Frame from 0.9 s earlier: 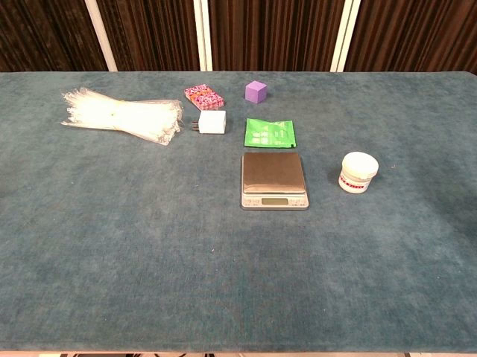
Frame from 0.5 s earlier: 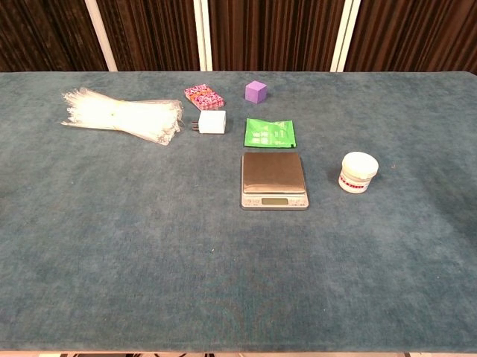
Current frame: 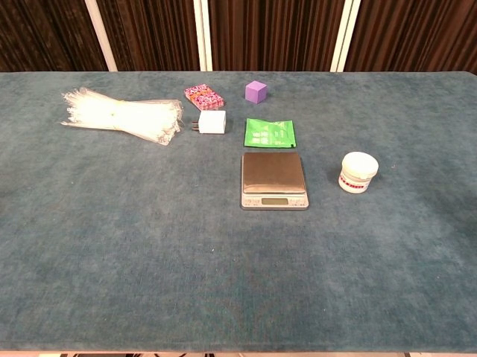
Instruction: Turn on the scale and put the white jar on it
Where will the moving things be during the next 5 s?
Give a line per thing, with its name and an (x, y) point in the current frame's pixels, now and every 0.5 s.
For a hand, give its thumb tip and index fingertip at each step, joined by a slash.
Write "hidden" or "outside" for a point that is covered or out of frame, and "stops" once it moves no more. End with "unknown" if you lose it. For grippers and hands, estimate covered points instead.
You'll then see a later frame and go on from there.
robot hand: outside outside (441, 129)/(417, 85) (371, 154)/(328, 128) (326, 173)/(277, 158) (307, 191)/(261, 178) (291, 204)/(246, 193) (287, 207)/(243, 197) (285, 208)/(242, 198) (289, 211)/(246, 200) (289, 212)/(247, 202)

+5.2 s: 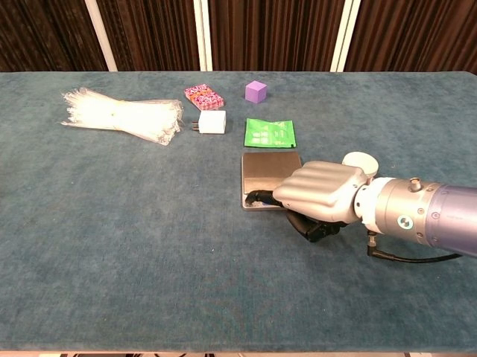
white jar with red label: (358, 173) (358, 173) (358, 173) (358, 173) (358, 173) (358, 173) (357, 173) (352, 176) (342, 171) (310, 160) (280, 156)
robot hand: (289, 212)/(247, 202) (286, 205)/(250, 201) (279, 154)/(237, 134) (321, 147)/(280, 99) (360, 166)/(320, 115) (372, 186)/(331, 136) (368, 187)/(330, 144) (360, 187)/(333, 158) (351, 180)/(328, 154) (318, 168)/(298, 142) (288, 165)/(269, 137)

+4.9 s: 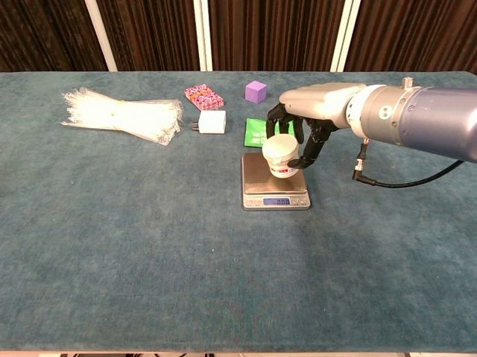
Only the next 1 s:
robot hand: (289, 164)/(270, 137) (282, 167)/(264, 141) (294, 167)/(259, 117)

